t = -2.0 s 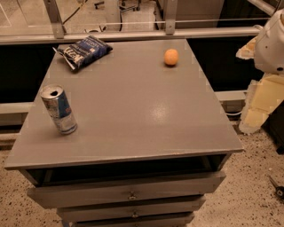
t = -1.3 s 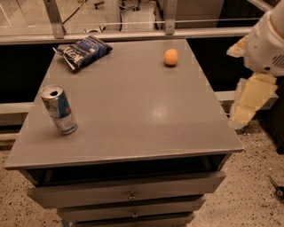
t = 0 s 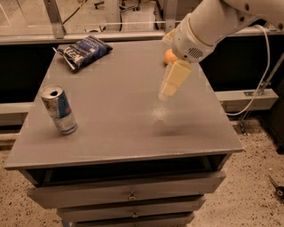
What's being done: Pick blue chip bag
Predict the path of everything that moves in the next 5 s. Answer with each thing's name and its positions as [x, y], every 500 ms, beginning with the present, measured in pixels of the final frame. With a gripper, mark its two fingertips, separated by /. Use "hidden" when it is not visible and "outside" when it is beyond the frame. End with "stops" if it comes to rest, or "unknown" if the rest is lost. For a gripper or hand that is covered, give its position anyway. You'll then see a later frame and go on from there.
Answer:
robot gripper with yellow fingers: [163, 97]/[164, 39] [146, 89]/[152, 34] [129, 81]/[140, 28] [110, 68]/[127, 25] [94, 63]/[113, 29] [82, 63]/[103, 33] [75, 64]/[96, 36] [74, 62]/[92, 39] [77, 54]/[87, 43] [73, 47]/[80, 39] [70, 40]/[73, 35]

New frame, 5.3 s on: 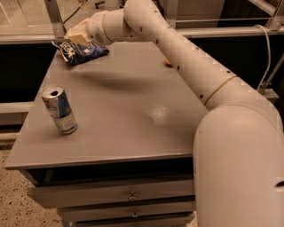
blue chip bag: [83, 50] [83, 50] [83, 50] [82, 50] [82, 50] [82, 49] [80, 47] [74, 46] [70, 42] [67, 35] [61, 29]
robot gripper with yellow fingers: [67, 36]/[69, 32] [64, 41]/[69, 30] [59, 51]/[75, 25] [56, 61]/[82, 25] [61, 64]/[83, 34] [65, 64]/[82, 41] [70, 56]/[76, 47] [68, 46]/[72, 41] [68, 38]/[71, 33] [68, 30]/[72, 23] [64, 23]/[70, 16]

